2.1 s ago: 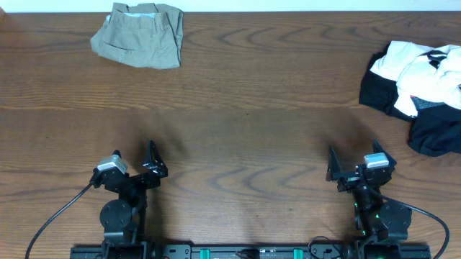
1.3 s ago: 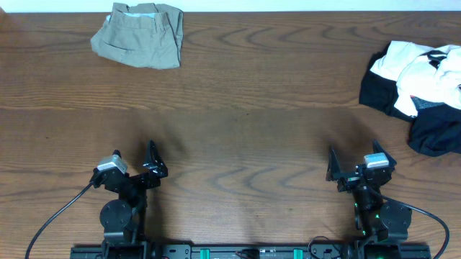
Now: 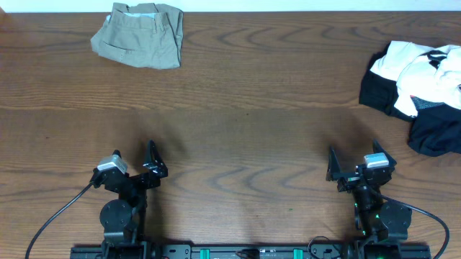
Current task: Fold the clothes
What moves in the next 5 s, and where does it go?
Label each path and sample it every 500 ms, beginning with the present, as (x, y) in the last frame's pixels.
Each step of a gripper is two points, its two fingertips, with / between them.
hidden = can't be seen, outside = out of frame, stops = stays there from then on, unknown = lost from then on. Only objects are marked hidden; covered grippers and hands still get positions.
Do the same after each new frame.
white shirt: (428, 71) (428, 71) (428, 71) (428, 71) (428, 71) (428, 71) (428, 71) (428, 71) (428, 71) (428, 71) (417, 74)
robot's right gripper: (331, 147)/(370, 141) (331, 147)/(370, 141) (308, 160)/(336, 146) (312, 169)/(338, 141) (339, 108)/(376, 106) (406, 56)/(439, 73) (443, 72)/outside (439, 76)/outside (435, 73)/(457, 83) (444, 77)/(446, 78) (440, 67)/(440, 67)

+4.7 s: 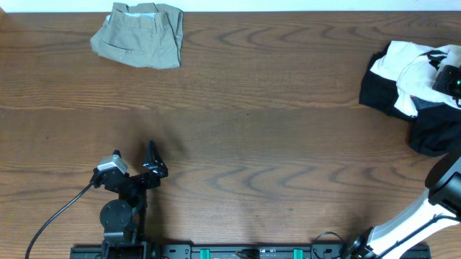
white shirt: (428, 71) (411, 76) (394, 80) (377, 85) (340, 95) (303, 106) (290, 109) stops
robot's right gripper: (444, 78)/(444, 78) (443, 55)/(443, 55) (389, 46)/(389, 46) (303, 62)/(303, 62) (240, 83)/(240, 83) (202, 99)/(204, 100) (196, 95)/(208, 96) (221, 125)/(239, 119) (215, 156)/(233, 143) stops

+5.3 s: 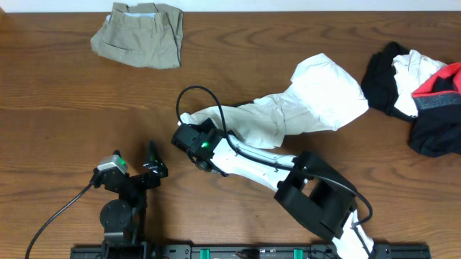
white shirt: (287, 110) (287, 110) (288, 105) (286, 94) (286, 89) (286, 89) (286, 89) (286, 89) (286, 89) (286, 88) (287, 84)
robot's right gripper: (222, 154)/(236, 143) (229, 143)/(229, 143) (224, 117)/(224, 117) (242, 58)/(242, 58) (266, 53)/(282, 53) (237, 77)/(261, 71) (227, 103)/(244, 92) (241, 95)/(243, 94) (261, 80)/(261, 80) (300, 38)/(300, 38) (324, 29)/(334, 32)

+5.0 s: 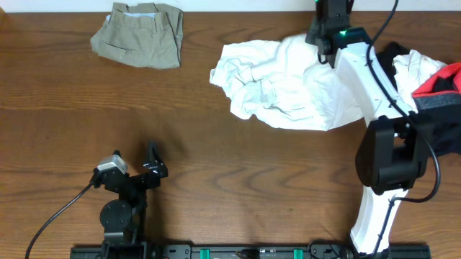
white shirt: (287, 84) (286, 86) (286, 86) (286, 86) (286, 86) (286, 86) (286, 86) (286, 86) (287, 89) (288, 94) (295, 99)
robot's right gripper: (324, 29)/(334, 32) (317, 64)/(351, 69) (333, 84)/(374, 92) (320, 115)/(345, 116) (316, 118)/(337, 119) (316, 120)/(335, 121) (318, 120)/(333, 121) (324, 122)/(336, 123) (332, 129)/(332, 129) (347, 116)/(347, 116) (394, 112)/(394, 112)

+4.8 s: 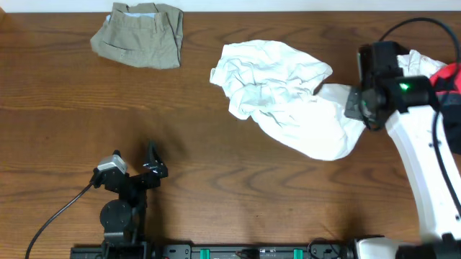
white shirt: (290, 98) (302, 102) (312, 109) (310, 109) stops
robot's left gripper: (119, 151)/(151, 141) (119, 151)/(151, 141) (136, 147)/(166, 143) (172, 153)/(190, 155) (174, 151)/(192, 152) (215, 145)/(241, 140) (232, 128)/(261, 124) (231, 117)/(261, 116) (231, 117)/(260, 119) (235, 118)/(264, 122) (235, 113)/(264, 116)
robot's right gripper: (369, 109)/(369, 109) (434, 129)/(434, 129) (427, 135)/(428, 135) (411, 134)/(412, 135) (401, 126)/(402, 127) (397, 125)/(398, 126) stops

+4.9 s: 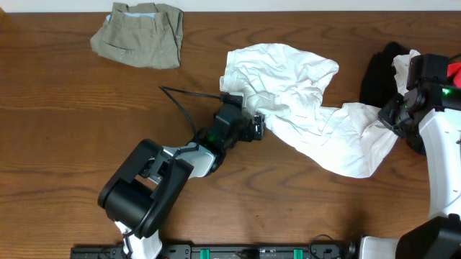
white shirt: (307, 109) (306, 109) (305, 109) (296, 115) (258, 123) (248, 131) stops
robot's left gripper: (235, 113)/(263, 116) (242, 116)/(258, 117) (249, 119)/(252, 119) (239, 133)/(241, 133) (199, 155)/(203, 155) (163, 175)/(186, 171) (171, 189)/(199, 183) (180, 195)/(207, 189) (184, 193)/(207, 188) (192, 189)/(199, 187) (192, 189)/(200, 187)
robot's right gripper: (394, 125)/(395, 126) (393, 125)/(393, 125) (393, 125)/(393, 126) (393, 125)/(393, 126) (388, 127)/(388, 127) (383, 123)/(385, 124) (380, 122)/(384, 125) (358, 129)/(366, 133) (315, 134)/(332, 137) (275, 154)/(293, 153) (270, 166)/(285, 164)

